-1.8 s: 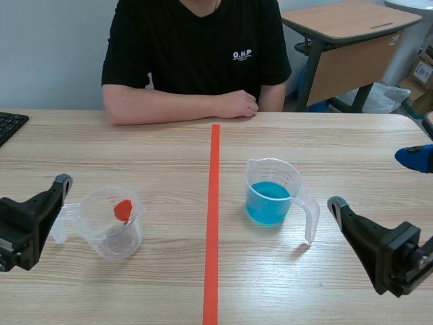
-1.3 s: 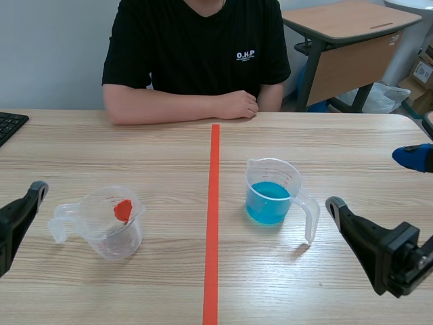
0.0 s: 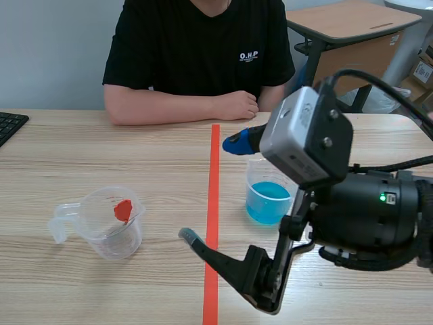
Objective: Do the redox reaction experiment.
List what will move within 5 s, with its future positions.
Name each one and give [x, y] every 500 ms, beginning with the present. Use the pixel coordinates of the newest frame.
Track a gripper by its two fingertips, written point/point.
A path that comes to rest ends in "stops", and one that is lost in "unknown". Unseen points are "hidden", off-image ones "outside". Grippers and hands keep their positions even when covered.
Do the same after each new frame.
metal plate with red clip: [118, 225] [118, 225] [118, 225] [118, 225] [119, 224] [121, 205] [119, 149] [162, 107] [246, 105] [298, 112] [315, 113]
robot's right gripper: [190, 233]/[228, 153] [150, 241]/[181, 165] [108, 236]/[129, 172] [116, 217]/[126, 184] [120, 207]/[120, 204] [114, 173]/[115, 171] [101, 106]/[103, 104] [154, 24]/[156, 21] [272, 30]/[273, 28] [327, 45]/[328, 43] [347, 41]/[348, 39]

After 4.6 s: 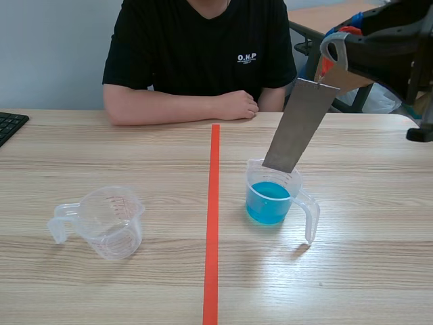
robot's left gripper: outside outside outside outside outside [46, 155]/[46, 155] [161, 171]/[161, 171] [206, 158]/[206, 158] [240, 161]/[240, 161] [259, 150]/[259, 150] [252, 155]/[252, 155]
robot's right gripper: [329, 47]/[330, 45] [343, 36]/[344, 34] [321, 49]/[322, 47] stops

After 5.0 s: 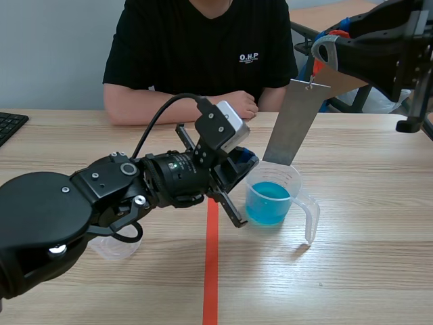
metal plate with red clip: [298, 113] [298, 113] [298, 113] [298, 113] [298, 113] [296, 116] [292, 135] [286, 169] [279, 171] stops
robot's left gripper: [252, 155]/[252, 155] [252, 156]/[252, 156] [252, 156]/[252, 156] [229, 153]/[229, 153] [135, 179]/[135, 179] outside outside outside stops
robot's right gripper: [321, 50]/[322, 48] [321, 50]/[322, 48] [321, 50]/[322, 48] [321, 50]/[322, 48] [321, 50]/[322, 48] [321, 52]/[322, 50] [311, 81]/[312, 79] [296, 125]/[297, 124] [286, 132]/[287, 130] stops

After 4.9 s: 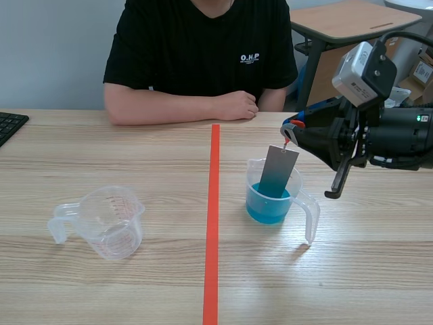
metal plate with red clip: [277, 172] [277, 172] [279, 168] [278, 144] [280, 119] [288, 107] [295, 108] stops
robot's left gripper: outside outside outside outside outside outside outside [6, 274]/[6, 274] [99, 186]/[99, 186] [181, 168]/[181, 168] [217, 160]/[217, 160]
robot's right gripper: [286, 132]/[287, 131] [286, 132]/[287, 131] [286, 128]/[287, 126] [286, 98]/[287, 96] [296, 64]/[296, 62] [314, 40]/[315, 38] stops

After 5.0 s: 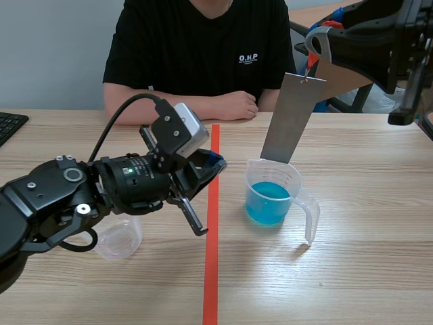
metal plate with red clip: [294, 108] [294, 108] [294, 108] [294, 108] [294, 108] [295, 109] [296, 113] [299, 118] [292, 131] [279, 167] [275, 167]
robot's left gripper: [217, 160]/[217, 160] [239, 151]/[239, 151] [239, 153]/[239, 153] [239, 153]/[239, 153] [239, 153]/[239, 153] [196, 165]/[196, 165] [70, 208]/[70, 208] outside outside stops
robot's right gripper: [314, 42]/[315, 40] [314, 42]/[315, 40] [314, 42]/[315, 40] [314, 42]/[315, 40] [314, 42]/[315, 40] [314, 42]/[315, 40] [314, 42]/[315, 40] [313, 60]/[314, 58] [309, 78]/[310, 77] [286, 123]/[287, 122] [280, 128]/[281, 127]

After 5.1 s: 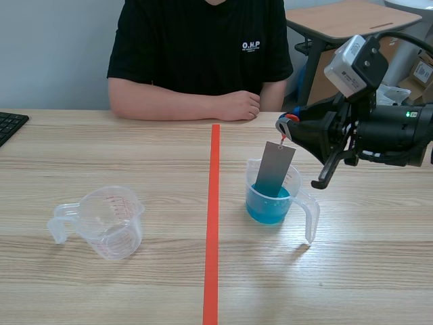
metal plate with red clip: [274, 167] [274, 167] [274, 168] [274, 168] [274, 169] [284, 154] [293, 135] [295, 121] [292, 114] stops
robot's left gripper: outside outside outside outside outside outside outside outside outside [11, 313]/[11, 313] [74, 204]/[74, 204]
robot's right gripper: [280, 128]/[281, 127] [280, 128]/[281, 127] [280, 128]/[281, 127] [281, 128]/[281, 127] [280, 128]/[281, 127] [286, 111]/[287, 110] [304, 86]/[305, 85] [311, 55]/[312, 53] [311, 43]/[312, 42] stops

